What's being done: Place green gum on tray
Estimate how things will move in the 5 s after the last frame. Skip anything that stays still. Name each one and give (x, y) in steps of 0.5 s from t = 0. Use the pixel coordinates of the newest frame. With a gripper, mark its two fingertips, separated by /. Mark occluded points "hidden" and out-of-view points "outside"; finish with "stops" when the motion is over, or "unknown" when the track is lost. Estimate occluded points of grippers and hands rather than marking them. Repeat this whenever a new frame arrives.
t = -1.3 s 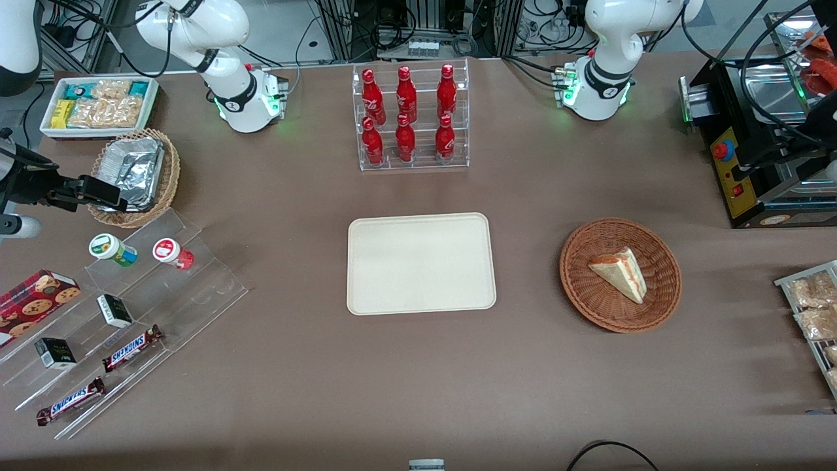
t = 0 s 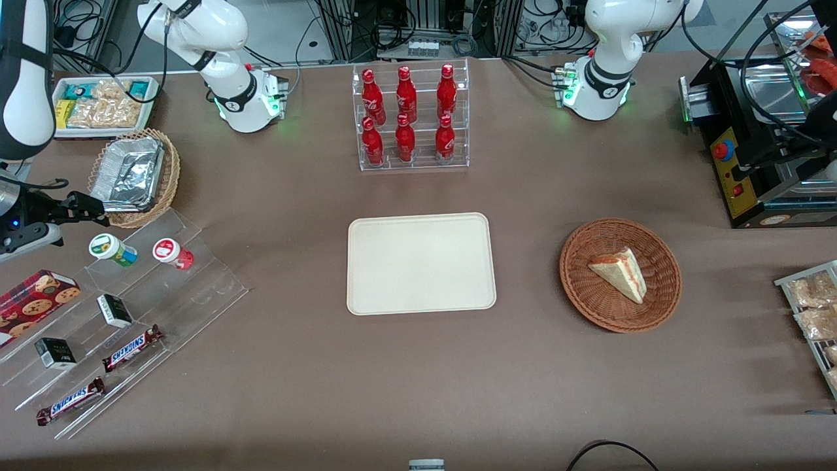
green gum bottle: (112, 249) (112, 249) (112, 249) (112, 249) (112, 249) (112, 249) (105, 249) (125, 249) (221, 245) (297, 241) hidden
gripper: (66, 242)/(108, 224) (78, 251)/(116, 229) (84, 257)/(122, 237) (87, 259)/(125, 239) (90, 260)/(127, 240) (101, 259)/(123, 245) (92, 259)/(115, 245) (112, 257)/(136, 241) (201, 250)/(225, 236) (302, 246)/(327, 237) (371, 257)/(395, 253)

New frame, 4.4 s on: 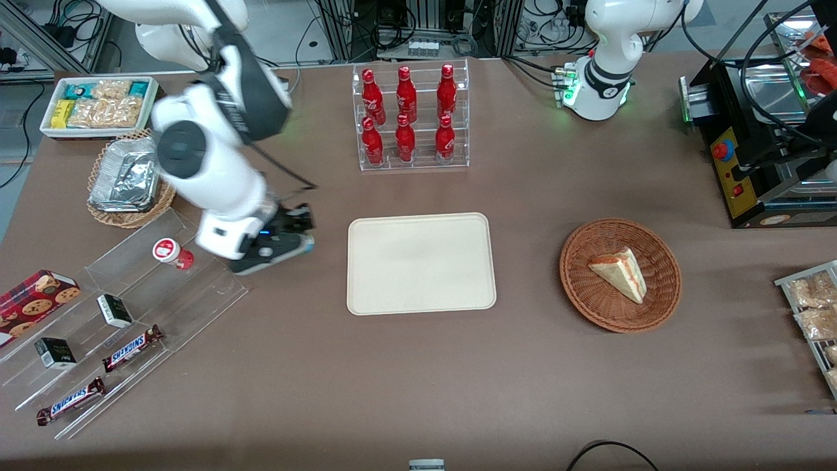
green gum bottle: (297, 241) hidden hidden hidden hidden hidden (415, 251) stops
gripper: (281, 246)/(306, 236) (359, 255)/(383, 250) (396, 261)/(418, 259) (406, 256)/(427, 254) (403, 257)/(432, 255) (371, 252)/(410, 252) (275, 229)/(318, 234) (168, 215)/(213, 219) (102, 216)/(147, 215) (82, 203)/(128, 201) (72, 204)/(118, 200)

